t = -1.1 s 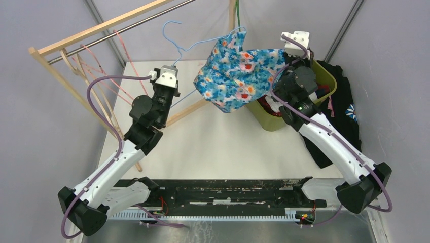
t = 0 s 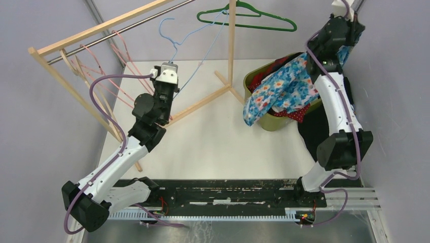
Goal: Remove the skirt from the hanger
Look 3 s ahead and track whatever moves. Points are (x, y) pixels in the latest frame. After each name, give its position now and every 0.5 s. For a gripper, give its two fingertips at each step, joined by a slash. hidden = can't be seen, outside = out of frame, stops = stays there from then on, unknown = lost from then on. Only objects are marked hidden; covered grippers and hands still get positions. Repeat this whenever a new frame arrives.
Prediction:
blue floral skirt: (294, 83) (308, 76) (293, 81) (282, 76) stops
light blue wire hanger: (189, 51) (189, 50) (193, 48) (191, 45) (183, 41) (175, 38) (166, 36)
robot's left gripper: (173, 61)/(173, 61) (170, 61)/(170, 61) (176, 59)/(176, 59) (174, 57)/(174, 57) (168, 57)/(168, 57) (163, 57)/(163, 57) (159, 54)/(159, 54)
robot's right gripper: (365, 25)/(365, 25) (363, 27)/(363, 27) (296, 90)/(296, 90) (269, 87)/(269, 87) (274, 88)/(284, 93) stops

